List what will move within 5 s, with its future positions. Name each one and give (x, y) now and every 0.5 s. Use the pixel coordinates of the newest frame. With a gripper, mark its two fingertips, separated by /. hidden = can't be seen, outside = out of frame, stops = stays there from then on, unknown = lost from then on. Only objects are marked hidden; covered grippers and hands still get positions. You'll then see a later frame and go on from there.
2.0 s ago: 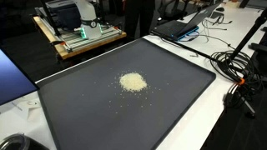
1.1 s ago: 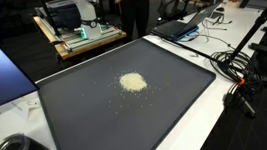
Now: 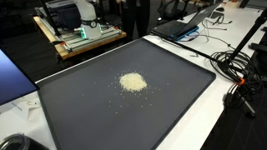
gripper: (126, 8)/(138, 6) (137, 17)/(148, 18) (147, 28)/(158, 30) (155, 40)/(165, 42) (154, 50)/(164, 52) (148, 56)/(159, 56) (135, 53)/(147, 51) (129, 43)/(141, 38) (119, 38)/(133, 31) (115, 39)/(129, 32) (110, 50)/(125, 41)

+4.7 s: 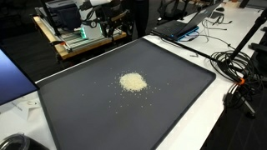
gripper: (114, 43)/(129, 35) (106, 58)/(122, 49) (110, 72)/(125, 61) (121, 80)/(135, 67) (134, 83)/(145, 71) (140, 79)/(150, 70) (144, 74)/(155, 70) (142, 72)/(156, 70) (138, 63)/(153, 60) (126, 54)/(141, 49) (126, 53)/(138, 45)

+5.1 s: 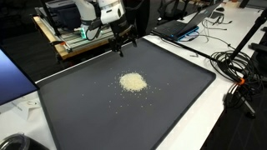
gripper: (123, 56)/(135, 47) (115, 66)/(127, 56) (117, 73)/(128, 63) (117, 74)/(128, 64) (122, 77)/(133, 69) (123, 80)/(134, 72) (125, 81)/(133, 74) (129, 81)/(132, 78) (130, 80)/(131, 79) stops

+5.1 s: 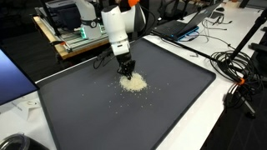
gripper: (130, 80)/(131, 79) (128, 81)/(131, 79) (123, 81)/(131, 75) (122, 74)/(133, 68) (128, 65)/(140, 62) (133, 59)/(144, 57) (132, 56)/(144, 56) (132, 53)/(144, 55) (142, 52)/(152, 53) (150, 52)/(161, 53) (156, 60)/(165, 59)

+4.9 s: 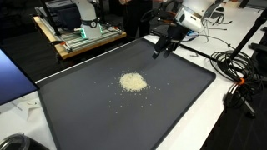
gripper: (154, 58)/(164, 57) (157, 70)/(166, 65) (140, 78)/(152, 68) (131, 81)/(144, 68) (120, 88)/(132, 72) (114, 93)/(123, 74) (108, 93)/(119, 75) (103, 92)/(117, 76) (101, 86)/(115, 70) (102, 79)/(116, 65) (102, 71)/(115, 59)

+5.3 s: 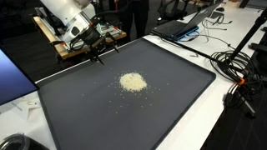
gripper: (104, 64)/(117, 54) (103, 61)/(116, 50) (103, 61)/(117, 53) (109, 55)/(123, 48) (119, 48)/(133, 42) (122, 52)/(134, 47) (116, 59)/(128, 55) (111, 62)/(122, 58) (116, 61)/(126, 58) (127, 48)/(136, 44) (141, 33)/(150, 29)

